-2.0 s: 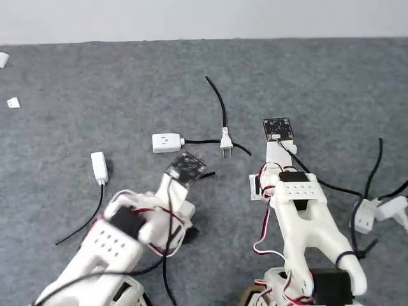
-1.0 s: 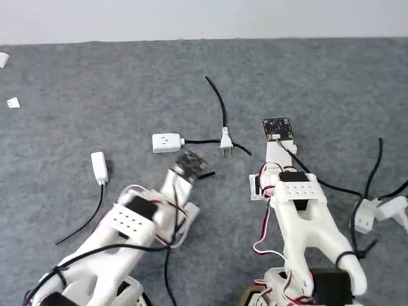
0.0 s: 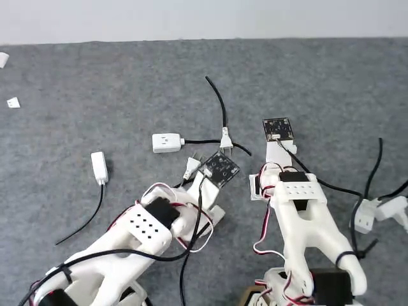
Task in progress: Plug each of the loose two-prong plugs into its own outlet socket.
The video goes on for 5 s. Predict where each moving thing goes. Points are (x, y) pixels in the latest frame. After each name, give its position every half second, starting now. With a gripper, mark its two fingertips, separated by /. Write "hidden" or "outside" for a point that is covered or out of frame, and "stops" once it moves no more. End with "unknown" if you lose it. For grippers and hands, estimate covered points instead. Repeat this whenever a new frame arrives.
white multi-outlet socket with black cord: (211, 221) (209, 220) (217, 223) (232, 231) (265, 251) (261, 249) hidden hidden (264, 252) (261, 253) (258, 261)
white multi-outlet socket with black cord: (364, 215) (364, 215) (364, 215) (364, 215) (364, 215) (366, 217) (374, 226) (377, 229) (380, 232) stops
left gripper: (194, 219)/(200, 224) (193, 217)/(200, 222) (201, 222)/(208, 227) (217, 229)/(222, 235) (233, 240)/(237, 246) (235, 242)/(240, 248) (248, 249)/(252, 256) (248, 249)/(253, 255) (246, 242)/(252, 248) (237, 237)/(245, 244) (246, 247)/(259, 259)
right gripper: (270, 194)/(278, 193) (270, 194)/(278, 193) (270, 194)/(278, 193) (272, 195)/(280, 194) (289, 191)/(297, 193) (321, 202)/(328, 205) (367, 242)/(371, 248) outside outside outside outside

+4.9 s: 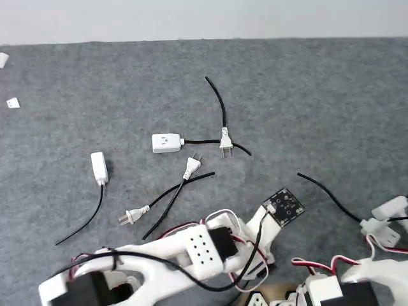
white multi-outlet socket with black cord: (258, 261) hidden hidden (223, 216) (223, 217) (222, 216) (223, 217) (225, 219) (228, 221) hidden (224, 219)
left gripper: (252, 254)/(264, 266) (223, 222)/(237, 231) (203, 198)/(219, 207) (216, 210)/(233, 219) (215, 208)/(244, 222) (208, 211)/(222, 220) (204, 211)/(212, 218) (200, 209)/(209, 215) (197, 207)/(205, 212) (220, 234)/(226, 240) (231, 234)/(237, 240)
right gripper: outside outside outside outside (387, 274)/(389, 281) (386, 272)/(388, 279) (386, 271)/(388, 278) (386, 271)/(388, 278) (386, 271)/(388, 278) (386, 271)/(388, 278) (383, 264)/(386, 271)

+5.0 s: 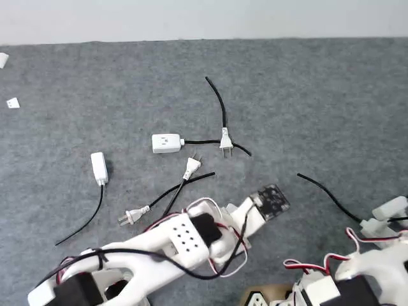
white multi-outlet socket with black cord: (224, 219) (211, 204) (197, 190) (198, 188) (202, 190) (210, 197) (220, 205) (222, 205) (223, 206) (220, 205) (204, 197)
left gripper: (231, 234)/(237, 240) (223, 221)/(229, 227) (209, 209)/(216, 215) (189, 200)/(196, 204) (191, 188)/(198, 192) (200, 192)/(206, 197) (208, 200)/(215, 205) (207, 202)/(213, 207) (207, 204)/(213, 209) (208, 203)/(215, 209) (195, 196)/(209, 200)
right gripper: (383, 264)/(386, 271) (383, 263)/(385, 270) (382, 263)/(385, 270) (382, 263)/(385, 270) (376, 252)/(379, 259) (374, 250)/(378, 256) (374, 249)/(377, 256) (374, 249)/(377, 256) (374, 249)/(377, 256) (370, 245)/(374, 251) (354, 225)/(359, 230)

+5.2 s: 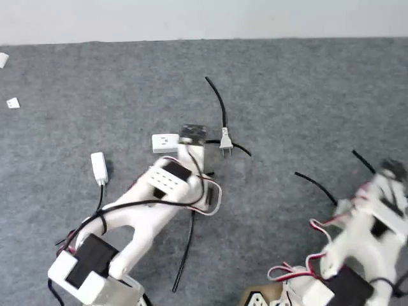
white multi-outlet socket with black cord: (198, 194) (184, 196) (184, 197) (189, 197) stops
white two-prong plug with black cord: (226, 139) (226, 139) (226, 139) (226, 139) (226, 139) (225, 138) (224, 137) (226, 136) (219, 133) (202, 165) (203, 174)
left gripper: (190, 194)/(207, 197) (175, 195)/(193, 198) (176, 195)/(194, 201) (178, 196)/(214, 213) (172, 196)/(217, 210) (167, 194)/(214, 204) (163, 191)/(212, 199) (160, 187)/(204, 193) (154, 172)/(165, 175) (156, 171)/(164, 173) (157, 186)/(164, 189)
right gripper: (348, 218)/(354, 223) (284, 174)/(293, 175) (245, 145)/(259, 144) (232, 132)/(252, 130) (222, 132)/(241, 129) (219, 133)/(235, 130) (219, 133)/(232, 130) (220, 132)/(231, 130) (213, 130)/(224, 127) (196, 162)/(205, 155) (196, 170)/(205, 163)

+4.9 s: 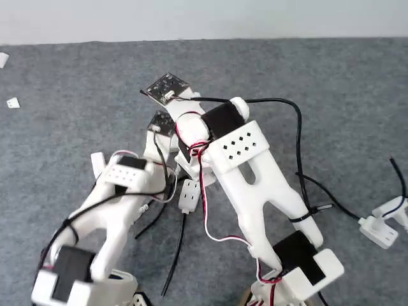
white two-prong plug with black cord: (203, 174) (204, 175) (207, 174) hidden hidden hidden hidden (255, 201) stops
left gripper: (157, 185)/(164, 187) (158, 193)/(165, 196) (166, 195)/(173, 200) (145, 197)/(152, 201) (124, 200)/(131, 202) (115, 200)/(122, 202) stops
right gripper: (196, 170)/(205, 163) (196, 170)/(205, 164) (199, 170)/(208, 163) (198, 173)/(207, 167) (198, 177)/(206, 170) (191, 182)/(199, 175) (201, 192)/(210, 185) (236, 198)/(245, 193) (251, 195)/(262, 191) (256, 191)/(274, 192) (249, 194)/(267, 193)

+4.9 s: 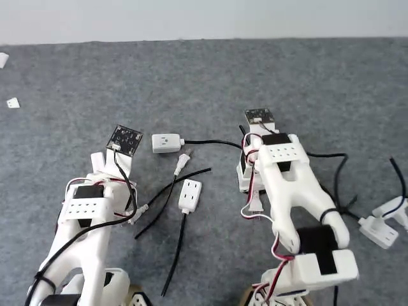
white two-prong plug with black cord: (256, 203) (254, 203) (256, 202) (258, 201) (262, 203) (228, 190) (207, 191) (190, 193) hidden hidden hidden
right gripper: (249, 193)/(267, 192) (248, 196)/(265, 195) (250, 193)/(266, 193) (252, 191)/(266, 190) (258, 191)/(268, 191) (223, 190)/(233, 185) (201, 192)/(210, 186) (184, 194)/(192, 187) (193, 185)/(202, 180) (202, 178)/(212, 175) (203, 181)/(213, 178)

